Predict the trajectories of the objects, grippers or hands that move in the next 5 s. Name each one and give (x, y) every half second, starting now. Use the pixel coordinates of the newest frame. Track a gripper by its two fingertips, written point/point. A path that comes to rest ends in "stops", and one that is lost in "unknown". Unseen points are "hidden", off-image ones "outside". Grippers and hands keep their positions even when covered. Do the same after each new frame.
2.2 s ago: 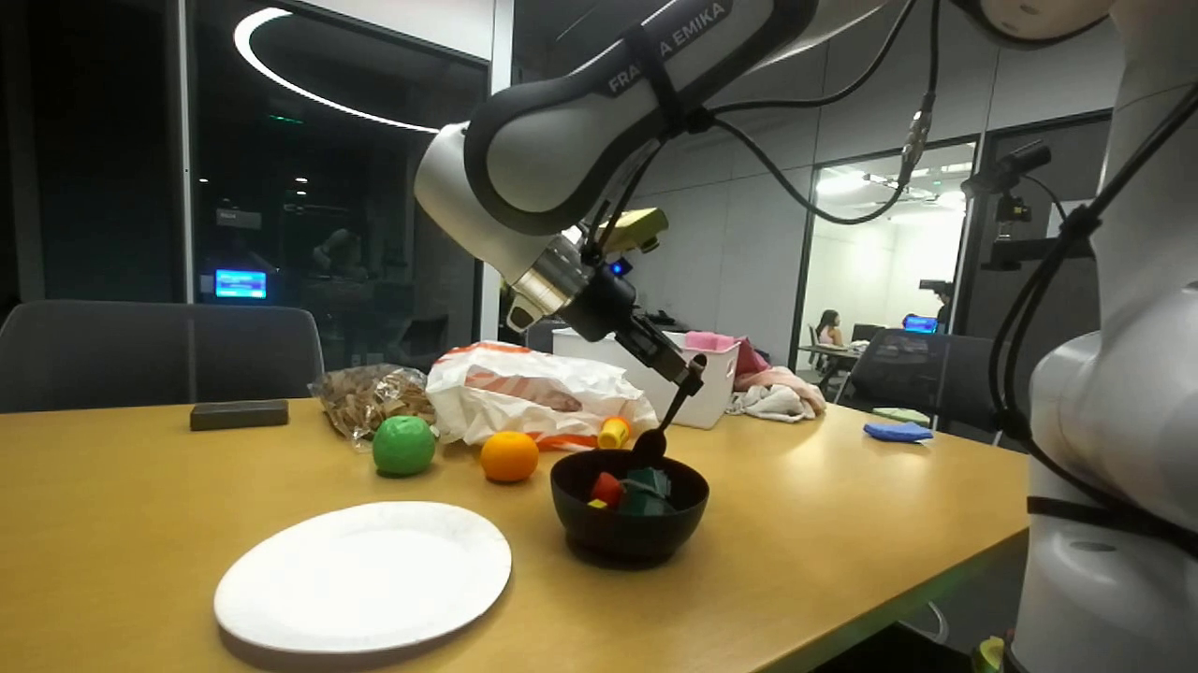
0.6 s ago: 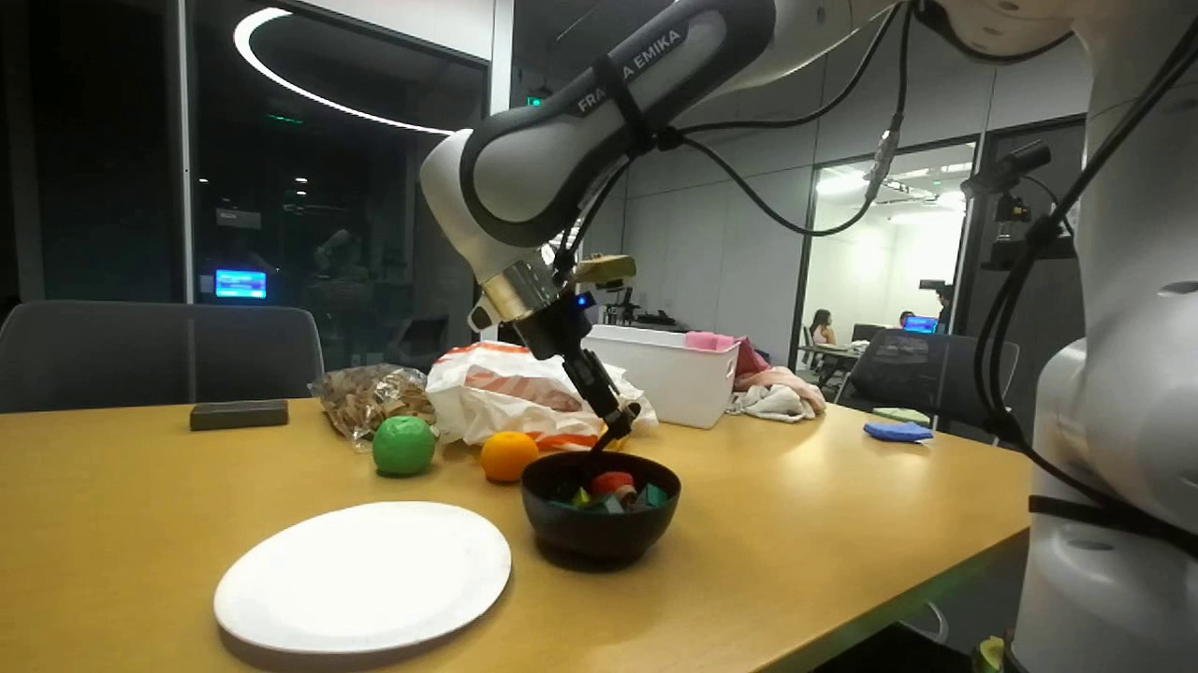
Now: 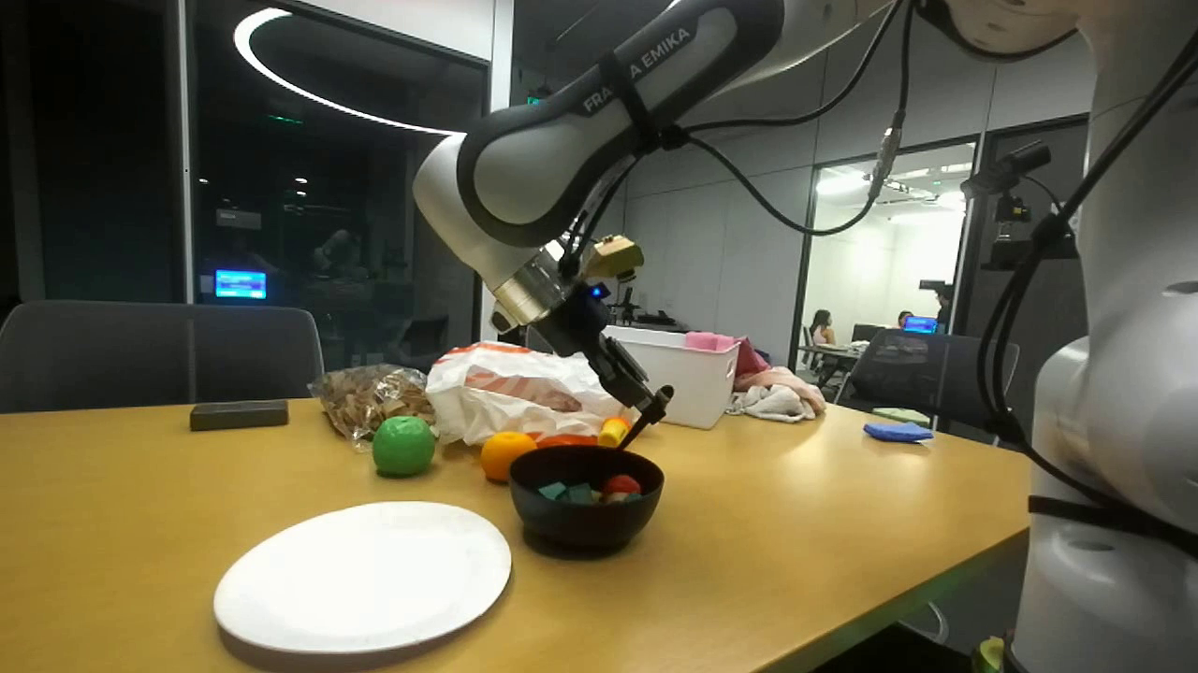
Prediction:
black spoon: (618, 452) (652, 457) (605, 464) (640, 450) (676, 436) (658, 443) (640, 450) (619, 452) (597, 452) (579, 452) (611, 441)
black bowl: (586, 497) (630, 504) (610, 514) (601, 508) (592, 501) stops
red toy fruit: (622, 492) (589, 494) (605, 494) (613, 494) (622, 495) (625, 497) (628, 499) (622, 498) (611, 497) (601, 494) (608, 481)
green block: (625, 503) (658, 507) (623, 514) (615, 511) (606, 509) (603, 503) (599, 498) (603, 494) (613, 492) (622, 490) (629, 495)
green block: (580, 495) (633, 497) (642, 497) (612, 498) (582, 499) (585, 491) (588, 482) stops
green block: (554, 494) (607, 496) (614, 512) (586, 503) (558, 494) (559, 495) (561, 497) (564, 494) (568, 489) (571, 484) (569, 479)
tan rubber bands: (606, 499) hidden hidden hidden (618, 503) hidden hidden hidden hidden (576, 471) (562, 474)
gripper: (656, 412)/(658, 416) (685, 416)/(688, 418) (642, 424)/(644, 427) (661, 397)/(664, 401) (704, 396)/(706, 399) (647, 426)/(649, 429) (643, 417)/(645, 421) (687, 418)/(689, 420) (620, 444)/(622, 447) (612, 423)/(614, 427) (645, 409)/(647, 412)

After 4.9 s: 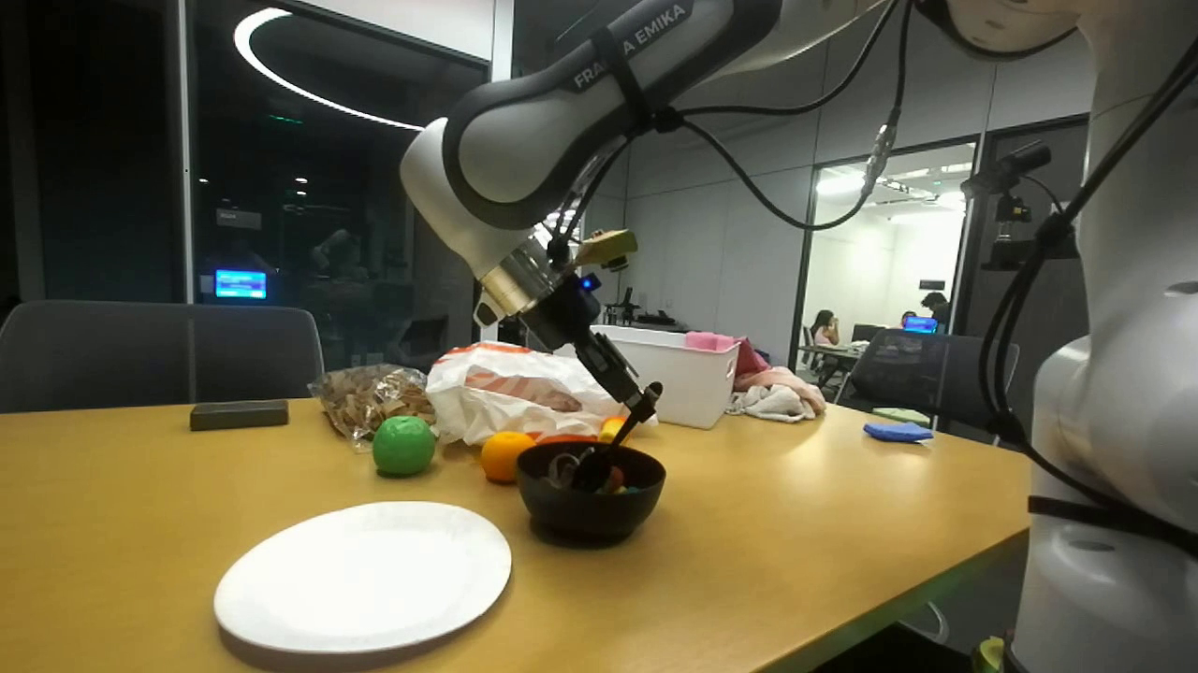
black spoon: (612, 447) (603, 405) (621, 363) (645, 358) (663, 397) (677, 434) (686, 472) (686, 484) stops
gripper: (645, 411)/(647, 415) (639, 373)/(641, 377) (658, 331)/(657, 335) (676, 345)/(673, 348) (704, 396)/(700, 398) (708, 426)/(703, 426) (718, 433)/(698, 432) (676, 413)/(648, 406) (636, 425)/(616, 431) (637, 438)/(617, 444) (637, 452)/(616, 459)

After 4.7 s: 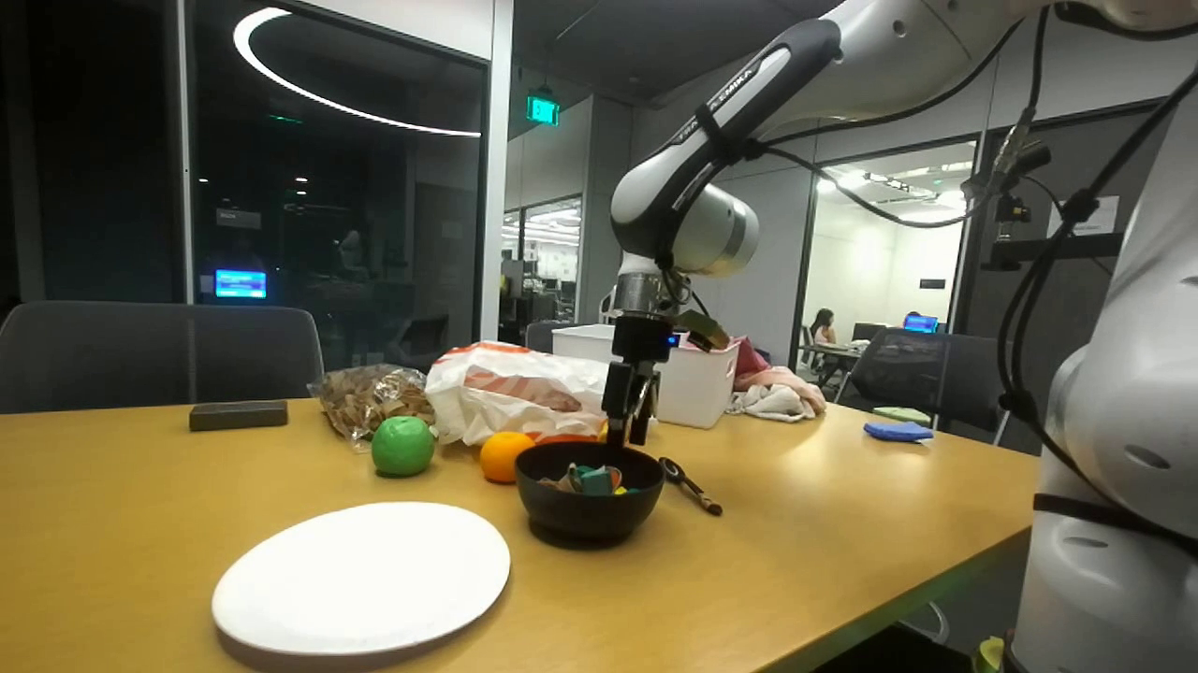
black bowl: (590, 492) (593, 488) (597, 484) (600, 481) (592, 482) (548, 479) (526, 466) (506, 451) (484, 437) (478, 444) (458, 461)
red toy fruit: (606, 482) (603, 489) (600, 495) (597, 501) (588, 505) (539, 508) (512, 501) (487, 493) (462, 484) (455, 496) (435, 519)
green block: (629, 495) (633, 494) (638, 493) (642, 492) (635, 494) (594, 492) (569, 489) (545, 486) (513, 489) (506, 504) (491, 528)
green block: (593, 482) (599, 482) (605, 481) (610, 481) (601, 482) (555, 482) (532, 475) (510, 467) (488, 459) (483, 470) (467, 487)
green block: (578, 475) (580, 474) (582, 474) (583, 473) (575, 473) (534, 469) (513, 456) (492, 442) (471, 430) (463, 439) (443, 456)
tan rubber bands: (560, 482) (562, 482) (564, 481) (565, 481) (554, 486) (509, 488) (485, 478) (463, 468) (441, 458) (433, 468) (408, 486)
gripper: (638, 444)/(618, 450) (637, 457)/(617, 464) (633, 476)/(624, 481) (622, 471)/(621, 472) (615, 467)/(613, 469) (583, 459)/(580, 461) (565, 432)/(563, 435) (542, 410)/(540, 414) (520, 388)/(518, 392) (510, 387)/(508, 392) (491, 393)/(489, 399)

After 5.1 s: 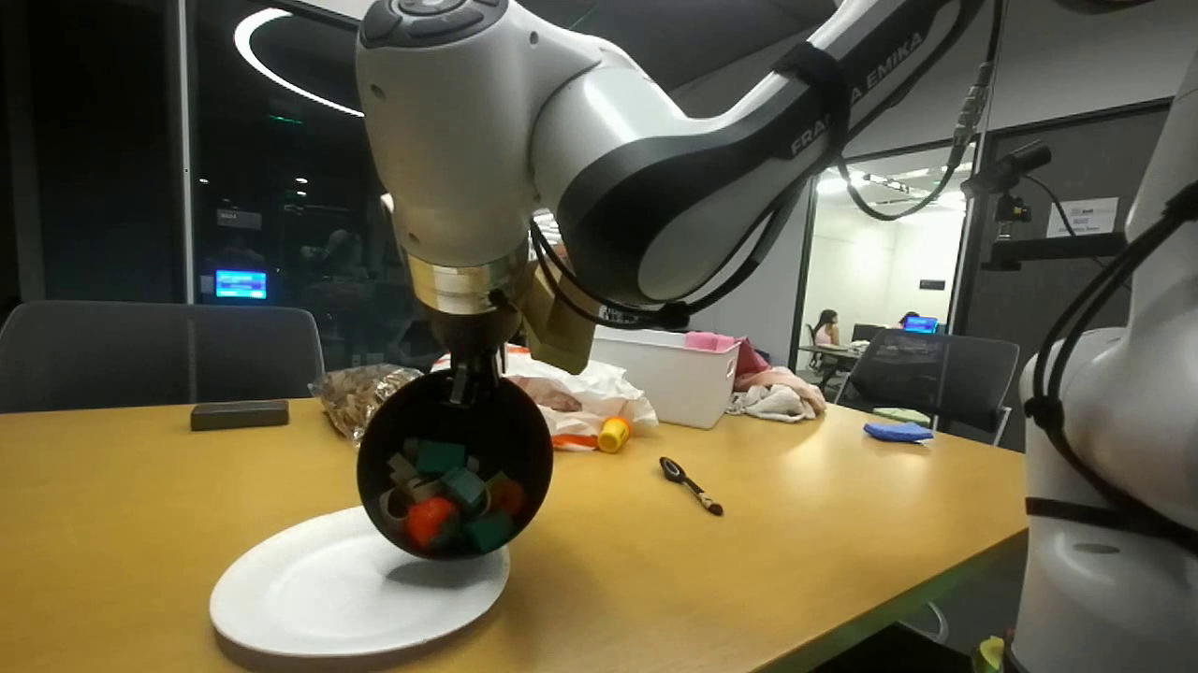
black bowl: (455, 464) (409, 440) (423, 456) (406, 462) (389, 467) (352, 443) (330, 410) (361, 411) (377, 408) (387, 395) (451, 395)
red toy fruit: (432, 522) (394, 508) (393, 555) (384, 570) (376, 585) stops
green block: (489, 531) (419, 575) (387, 606) (373, 621) (358, 637) stops
green block: (464, 490) (439, 491) (434, 535) (433, 563) (431, 592) (431, 604) stops
green block: (440, 458) (406, 453) (427, 490) (424, 517) (422, 544) (426, 557) stops
yellow block: hidden hidden (453, 505) (430, 508) (408, 511) (371, 511) (326, 546) (303, 594) stops
tan rubber bands: (404, 488) (359, 473) (378, 499) (366, 510) (355, 521) (333, 557) (317, 596) (317, 607) stops
gripper: (484, 391)/(482, 397) (432, 359)/(431, 366) (440, 381)/(439, 387) (441, 392)/(440, 399) (414, 392)/(413, 399) (370, 353)/(368, 361) (363, 319)/(360, 326) (396, 332)/(393, 339) (408, 335)/(405, 341) (406, 311)/(404, 317) (472, 333)/(470, 339)

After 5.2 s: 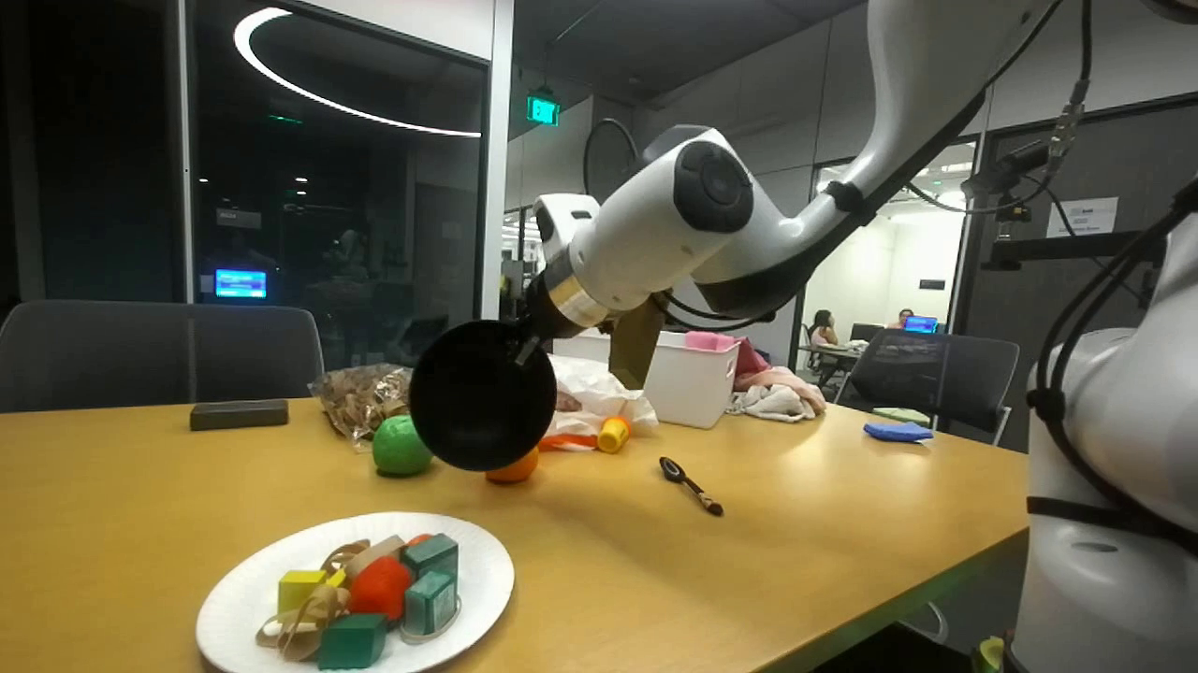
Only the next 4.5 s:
black bowl: (483, 394) (538, 408) (594, 421) (646, 434) (645, 443) (644, 451) (643, 461) (638, 479) (632, 498) (629, 509)
gripper: (506, 342)/(504, 347) (584, 387)/(581, 391) (632, 427)/(630, 430) (676, 414)/(673, 415) (681, 428)/(679, 427) (655, 433)/(655, 432) (639, 461)/(639, 461) (627, 488)/(628, 489) (622, 492)/(624, 497) (615, 463)/(616, 471)

